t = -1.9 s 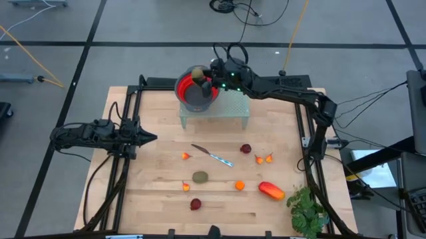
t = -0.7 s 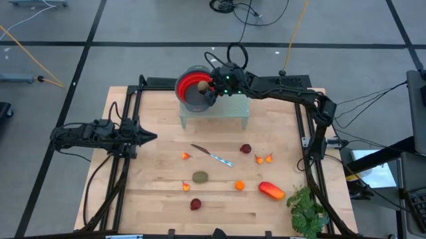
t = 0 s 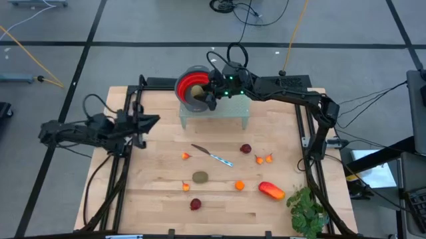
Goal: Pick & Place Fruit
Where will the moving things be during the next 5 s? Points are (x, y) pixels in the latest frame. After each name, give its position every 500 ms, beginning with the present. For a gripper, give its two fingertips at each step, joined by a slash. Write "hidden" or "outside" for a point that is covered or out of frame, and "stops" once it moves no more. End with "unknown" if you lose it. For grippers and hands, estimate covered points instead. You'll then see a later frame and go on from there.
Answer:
brown kiwi: (197, 92) (196, 94) (195, 97) (195, 98) (194, 99) (194, 100) (194, 100) (193, 98) (189, 93) (184, 87) (191, 84)
robot's left gripper: (162, 116)/(162, 117) (182, 104)/(185, 113) (190, 94)/(195, 111) (189, 90)/(195, 107) (194, 92)/(199, 110) (195, 92)/(200, 109) (196, 95)/(200, 107) (196, 95)/(199, 106) (188, 87)/(193, 98) (185, 81)/(190, 92) (191, 78)/(196, 89)
robot's right gripper: (194, 97)/(197, 90) (193, 100)/(195, 93) (194, 104)/(194, 97) (194, 104)/(194, 97) (193, 107)/(192, 99) (192, 106)/(192, 98) (192, 106)/(192, 98) (194, 106)/(194, 97) (196, 104)/(198, 94) (201, 99)/(201, 92) (202, 96)/(202, 96)

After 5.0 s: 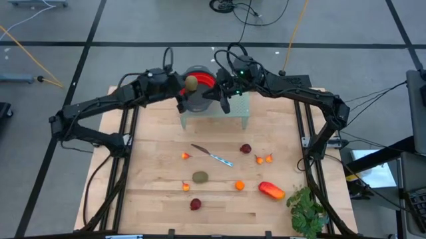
brown kiwi: (191, 84) (194, 80) (196, 82) (197, 85) (196, 86) (197, 88) (204, 95) (205, 95) (203, 96) stops
robot's left gripper: (191, 78)/(196, 89) (193, 77)/(198, 87) (194, 78)/(199, 87) (195, 84)/(200, 92) (194, 86)/(200, 93) (193, 86)/(200, 94) (193, 80)/(200, 89) (184, 77)/(189, 85) (182, 87)/(183, 89) (178, 98)/(178, 99) (174, 117)/(174, 117)
robot's right gripper: (202, 96)/(202, 96) (218, 91)/(218, 91) (245, 90)/(245, 89) (249, 92)/(249, 92) (250, 92)/(250, 92) (250, 92)/(250, 92) (250, 92)/(250, 92) (250, 92)/(250, 92) (249, 93)/(249, 93) (243, 115)/(243, 115) (243, 138)/(243, 138)

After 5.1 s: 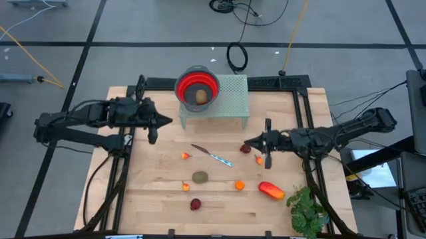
robot's left gripper: (173, 120)/(173, 121) (171, 136)/(171, 136) (171, 148)/(171, 148) (169, 153)/(169, 153) (168, 156)/(168, 157) (168, 157)/(168, 158) (168, 157)/(167, 158) (162, 151)/(162, 152) (163, 147)/(162, 148) (164, 143)/(163, 144) (157, 141)/(157, 142)
robot's right gripper: (244, 143)/(244, 143) (244, 164)/(244, 164) (252, 180)/(252, 180) (265, 199)/(265, 199) (270, 196)/(270, 196) (272, 196)/(276, 190) (272, 196)/(277, 189) (272, 196)/(277, 189) (272, 196)/(277, 188) (271, 197)/(279, 187) (270, 199)/(280, 185)

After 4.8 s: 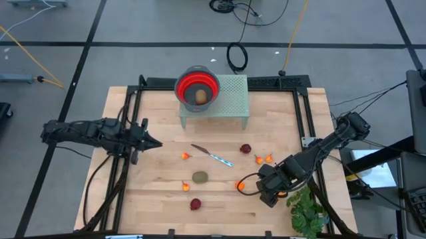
red-orange mango: (274, 189) (274, 190) (274, 190) (274, 190) (275, 189) (275, 187) (275, 185) (260, 175) (245, 152) (240, 126) (235, 114)
robot's left gripper: (162, 144)/(162, 145) (152, 140)/(152, 141) (159, 144)/(159, 145) (159, 144)/(159, 145) (159, 144)/(159, 145) (159, 144)/(159, 145) (159, 144)/(159, 145) (159, 144)/(159, 145) (160, 143)/(160, 143) stops
robot's right gripper: (270, 199)/(280, 185) (270, 198)/(280, 183) (267, 194)/(278, 180) (270, 193)/(280, 180) (270, 193)/(279, 179) (268, 194)/(277, 181) (270, 190)/(276, 181) (256, 186)/(261, 179) (237, 155)/(239, 149) (233, 123)/(233, 118) (232, 116)/(232, 113)

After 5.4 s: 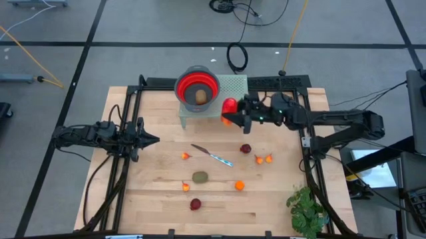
red-orange mango: (228, 111) (216, 100) (211, 90) (207, 80) (203, 70) (196, 73) (197, 77) (201, 77) (203, 78) (204, 81) (200, 85)
robot's right gripper: (222, 113)/(222, 106) (209, 105)/(210, 94) (205, 93)/(206, 81) (202, 91)/(203, 78) (196, 75)/(198, 65) (189, 78)/(193, 70) (194, 84)/(197, 76) (198, 82)/(203, 76) (198, 83)/(203, 76) (198, 85)/(203, 76) (196, 81)/(201, 72)

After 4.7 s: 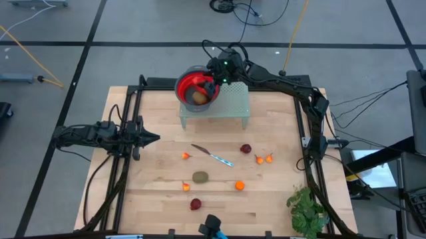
robot's left gripper: (160, 137)/(160, 138) (160, 137)/(160, 138) (160, 137)/(160, 138) (157, 132)/(157, 133) (154, 129)/(154, 130) (161, 131)/(161, 132) (169, 139)/(168, 140) (178, 149)/(178, 150) (195, 172)/(195, 173) (205, 189)/(205, 190) (207, 185)/(207, 186)
robot's right gripper: (197, 84)/(203, 75) (197, 83)/(202, 74) (203, 99)/(203, 98) (224, 114)/(224, 114) (249, 121)/(249, 121) (262, 125)/(262, 125) (269, 120)/(269, 120) (272, 121)/(272, 121) (272, 123)/(272, 123) (273, 127)/(273, 127) (272, 128)/(272, 128)

